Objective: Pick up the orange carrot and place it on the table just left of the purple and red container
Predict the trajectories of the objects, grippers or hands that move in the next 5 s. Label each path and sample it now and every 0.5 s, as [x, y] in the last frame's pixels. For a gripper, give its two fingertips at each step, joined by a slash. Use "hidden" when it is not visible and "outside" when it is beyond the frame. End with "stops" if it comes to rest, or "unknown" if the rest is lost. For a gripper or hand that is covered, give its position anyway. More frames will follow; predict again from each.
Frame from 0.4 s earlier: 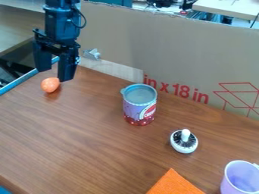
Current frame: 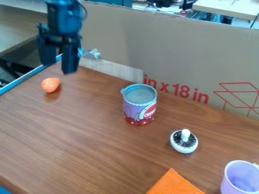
orange carrot: [51, 85] [51, 85] [51, 85] [51, 85] [51, 85] [51, 83] [57, 74] [74, 81] [91, 96] [94, 100] [97, 100]
black robot gripper: [49, 64]/[70, 73] [44, 64]/[65, 72] [40, 64]/[60, 70] [38, 70]/[58, 76] [40, 83]/[59, 88] [44, 82]/[59, 87] [51, 73]/[66, 79] [69, 80]/[82, 86] [86, 95]/[98, 100] [88, 99]/[101, 104] [87, 92]/[102, 97]

